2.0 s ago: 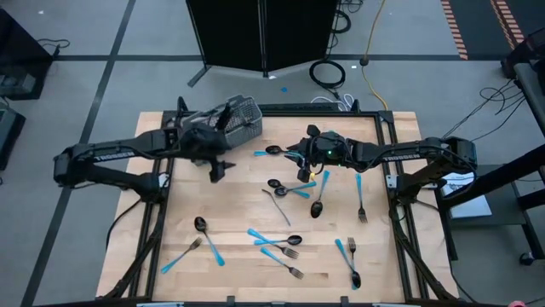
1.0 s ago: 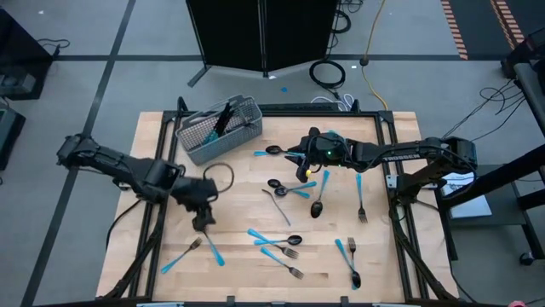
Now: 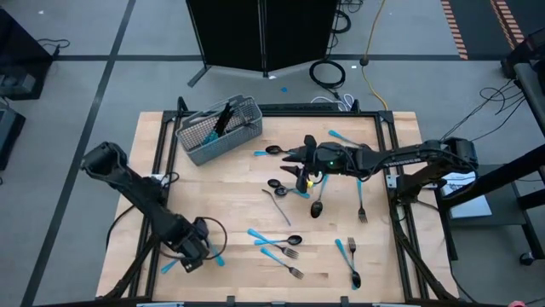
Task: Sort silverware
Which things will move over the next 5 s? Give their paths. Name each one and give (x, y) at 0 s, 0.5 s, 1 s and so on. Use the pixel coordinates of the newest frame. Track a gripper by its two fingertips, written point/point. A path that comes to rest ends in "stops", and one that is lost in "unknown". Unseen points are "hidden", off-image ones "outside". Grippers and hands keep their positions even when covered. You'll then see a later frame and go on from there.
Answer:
blue-handled fork: (181, 255) (181, 255) (181, 255) hidden hidden hidden hidden (220, 133) (220, 134) hidden (224, 130)
robot's left gripper: (182, 244)/(189, 259) (183, 247)/(188, 257) (185, 254)/(186, 255) (192, 243)/(192, 243) (231, 220)/(231, 220) (249, 146)/(249, 146) (240, 112)/(240, 112) (240, 118)/(241, 120) (234, 120)/(240, 127) (254, 161)/(256, 171) (276, 200)/(274, 212)
robot's right gripper: (280, 168)/(282, 161) (280, 176)/(281, 169) (281, 179)/(282, 172) (281, 177)/(282, 170) (286, 182)/(287, 175) (288, 177)/(289, 170) (291, 172)/(292, 165) (290, 170)/(292, 163) (290, 170)/(291, 163) (291, 171)/(293, 165) (294, 178)/(296, 172)

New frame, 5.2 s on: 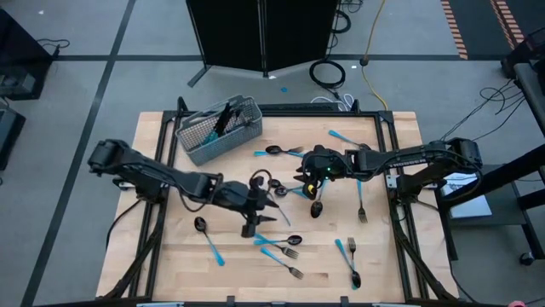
robot's left gripper: (278, 208)/(276, 220) (284, 217)/(282, 229) (288, 225)/(285, 237) (283, 220)/(280, 232) (258, 205)/(257, 217) (261, 210)/(259, 223) (270, 209)/(267, 222) stops
robot's right gripper: (294, 178)/(296, 172) (294, 181)/(296, 175) (296, 188)/(298, 182) (317, 202)/(320, 197) (320, 214)/(322, 209) (330, 235)/(333, 230) (353, 211)/(357, 205) (364, 186)/(370, 182) (358, 188)/(364, 186) (359, 199)/(365, 197) (358, 199)/(359, 199)

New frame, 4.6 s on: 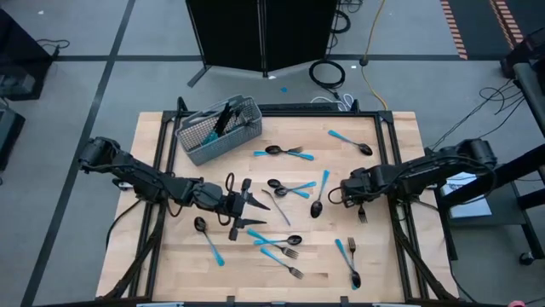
blue-handled fork: (360, 198) (359, 200) (329, 209) (300, 217) (282, 216) (268, 212) (264, 212) (262, 213) (267, 205) (253, 175) (233, 141)
robot's left gripper: (270, 210)/(267, 223) (270, 210)/(267, 223) (265, 197)/(266, 205) (270, 202)/(272, 205) (266, 209)/(269, 211) (261, 214)/(265, 217) (262, 213)/(265, 217) (264, 215)/(264, 215) (267, 209)/(267, 209) (267, 157)/(267, 157) (240, 120)/(240, 120)
robot's right gripper: (358, 201)/(364, 198) (357, 197)/(357, 197) (319, 191)/(319, 191) (295, 217)/(295, 217) (280, 211)/(280, 211) (268, 208)/(268, 208) (266, 209)/(266, 209) (264, 212)/(264, 212) (267, 206)/(265, 204) (288, 214)/(287, 206) (304, 208)/(305, 202)

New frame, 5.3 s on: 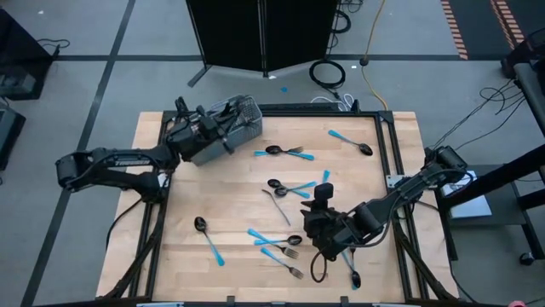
blue-handled fork: (221, 120) (226, 121) (230, 121) (231, 122) stops
robot's left gripper: (238, 115)/(238, 115) (239, 109)/(239, 109) (241, 115)/(241, 115) (241, 116)/(245, 120) (244, 120)/(248, 125) (250, 194)/(247, 201) (261, 244)/(257, 251) (281, 258)/(276, 264) (288, 263)/(284, 269) (282, 266)/(282, 267) (282, 272)/(282, 272)
robot's right gripper: (301, 209)/(302, 203) (299, 210)/(299, 203) (299, 210)/(300, 203) (299, 210)/(300, 203) (300, 209)/(301, 203) (300, 209)/(301, 202) (299, 210)/(300, 203) (299, 213)/(300, 206) (298, 213)/(299, 206) (299, 220)/(301, 213) (304, 219)/(306, 213)

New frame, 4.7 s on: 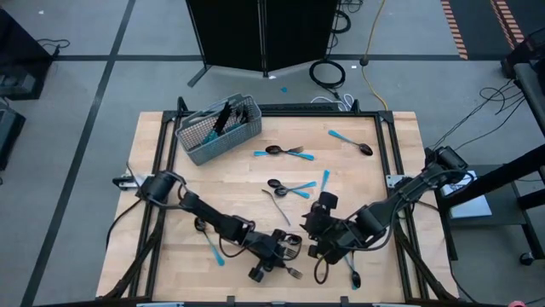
blue-handled fork: (280, 263) (273, 261) (254, 225) (231, 165) (224, 126) (229, 109) (234, 108) (238, 126) (252, 178) stops
robot's left gripper: (281, 268)/(281, 268) (276, 263)/(276, 263) (263, 230)/(263, 230) (237, 158)/(237, 158) (231, 121)/(231, 121) (235, 103)/(235, 103) (241, 107)/(241, 108) (237, 103)/(239, 105) (253, 127)/(255, 130) (251, 170)/(252, 173) (251, 179)/(252, 188)
robot's right gripper: (301, 223)/(302, 216) (314, 207)/(316, 203) (328, 201)/(328, 201) (328, 193)/(328, 193) (326, 186)/(326, 186) (323, 188)/(323, 188) (322, 188)/(322, 188) (322, 188)/(322, 188) (322, 191)/(322, 191) (320, 193)/(320, 193) (318, 194)/(318, 194)

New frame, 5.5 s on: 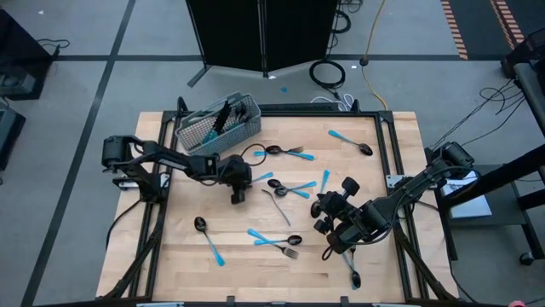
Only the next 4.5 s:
blue-handled fork: (252, 180) (248, 169) hidden hidden (245, 142) (245, 142) hidden (228, 126) stops
robot's left gripper: (250, 182)/(251, 187) (248, 172)/(248, 173) (235, 129)/(235, 129) (218, 108)/(218, 108) (218, 117)/(218, 117) (225, 118)/(220, 120) (234, 113)/(228, 117) (260, 167)/(261, 176) (270, 214)/(267, 223) (278, 201)/(275, 208)

